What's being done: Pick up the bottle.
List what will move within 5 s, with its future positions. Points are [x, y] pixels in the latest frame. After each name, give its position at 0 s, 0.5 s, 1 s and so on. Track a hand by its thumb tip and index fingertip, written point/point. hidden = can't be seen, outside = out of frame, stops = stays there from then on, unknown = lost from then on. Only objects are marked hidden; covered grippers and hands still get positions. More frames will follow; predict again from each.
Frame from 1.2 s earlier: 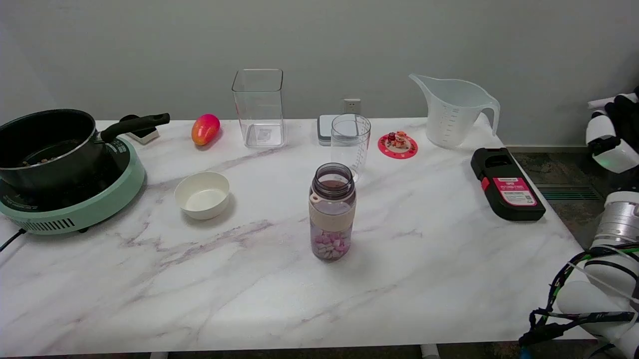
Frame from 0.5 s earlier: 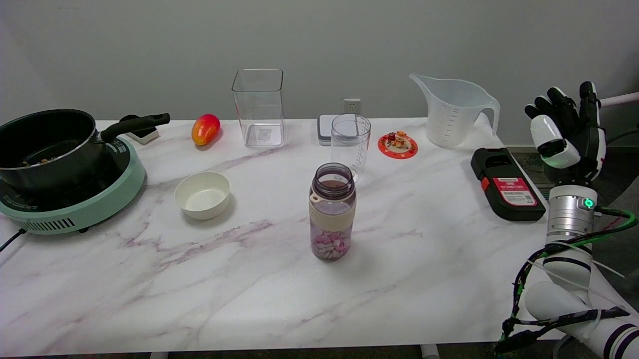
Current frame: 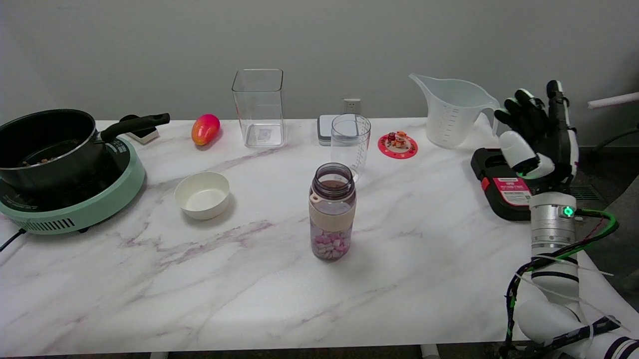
black and white robot hand: [507, 136]/[552, 84] [442, 207]/[467, 121] [412, 232]/[430, 137] [390, 245]/[404, 147] [377, 245]/[391, 146] [366, 245]/[379, 148] [355, 244]/[368, 149] [345, 241]/[358, 150] [338, 242]/[352, 152] [330, 238]/[347, 153] [319, 229]/[337, 155]

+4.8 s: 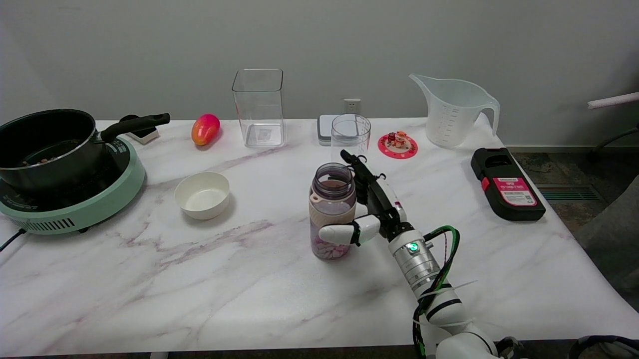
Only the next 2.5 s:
translucent purple bottle with beige band: [332, 211] [332, 209] [333, 203] [335, 196] [351, 178] [368, 161]
black and white robot hand: [321, 233]/[342, 153] [315, 221]/[329, 160] [313, 213]/[326, 171] [316, 205]/[326, 166] [331, 184]/[342, 145] [349, 166]/[360, 128]

